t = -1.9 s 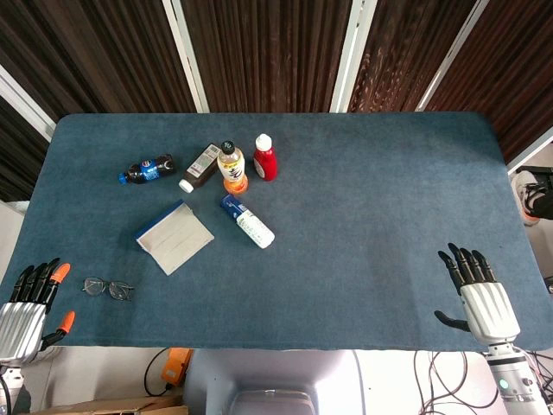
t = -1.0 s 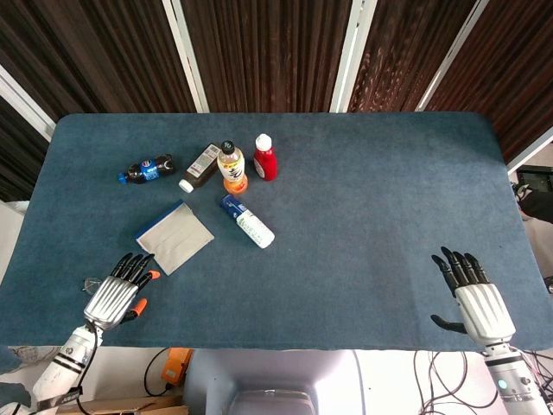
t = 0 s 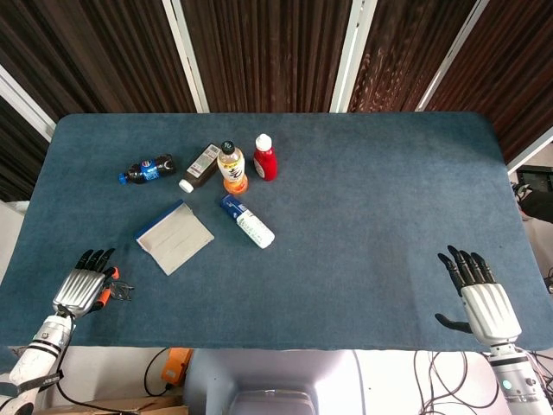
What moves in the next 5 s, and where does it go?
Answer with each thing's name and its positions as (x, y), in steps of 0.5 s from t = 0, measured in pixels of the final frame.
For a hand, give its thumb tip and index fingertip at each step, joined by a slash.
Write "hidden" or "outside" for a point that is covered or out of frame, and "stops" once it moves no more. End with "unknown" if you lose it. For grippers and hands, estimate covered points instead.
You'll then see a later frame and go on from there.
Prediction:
thin-framed eyeglasses: (108, 289) (107, 288) (127, 270) (182, 259) (187, 233) (168, 229) (167, 226) (167, 225) stops
left robot hand: (108, 290)/(117, 277) (107, 277)/(108, 276) (124, 263)/(126, 261) (180, 252)/(181, 251) (184, 228)/(185, 227) (162, 226)/(163, 224) (175, 231)/(174, 209) (185, 244)/(185, 209) (190, 259)/(190, 227) (192, 263)/(191, 236) (186, 260)/(185, 237)
right robot hand: (435, 315)/(438, 254) (435, 316)/(437, 255) (434, 317)/(435, 256) (438, 316)/(443, 252) (453, 311)/(465, 246) (454, 314)/(466, 249) (453, 315)/(465, 250) (450, 317)/(461, 252) (446, 320)/(455, 254) stops

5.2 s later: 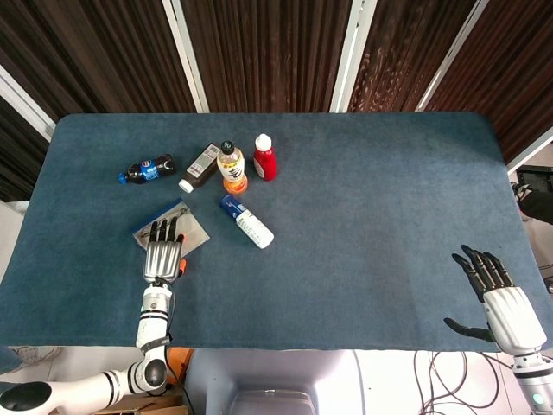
thin-framed eyeglasses: (163, 222) (159, 215) (157, 208) (157, 205) (157, 205) (162, 214) (175, 233) (164, 241) hidden hidden hidden
blue glasses case with grey lining: (170, 233) (163, 224) (159, 217) (158, 214) (157, 212) (162, 217) (173, 234) (163, 241) (161, 239) stops
left robot hand: (184, 259)/(182, 238) (173, 253)/(174, 234) (165, 246)/(164, 227) (161, 241)/(160, 222) (158, 236)/(158, 219) (162, 234)/(161, 219) (167, 239)/(168, 232) (152, 236)/(153, 229) (157, 228)/(157, 221) (158, 225)/(158, 217) (158, 222)/(151, 183)

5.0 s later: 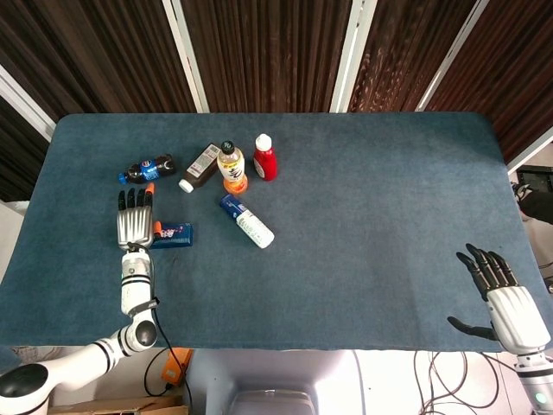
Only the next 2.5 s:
left robot hand: (158, 222)/(151, 183) (170, 231)/(169, 199) (166, 244)/(167, 209) (162, 245)/(163, 219) (169, 244)/(169, 201) (113, 297)/(115, 252)
right robot hand: (448, 318)/(457, 253) (448, 319)/(456, 253) (447, 319)/(455, 254) (448, 318)/(456, 253) (447, 318)/(455, 253) (439, 321)/(442, 258)

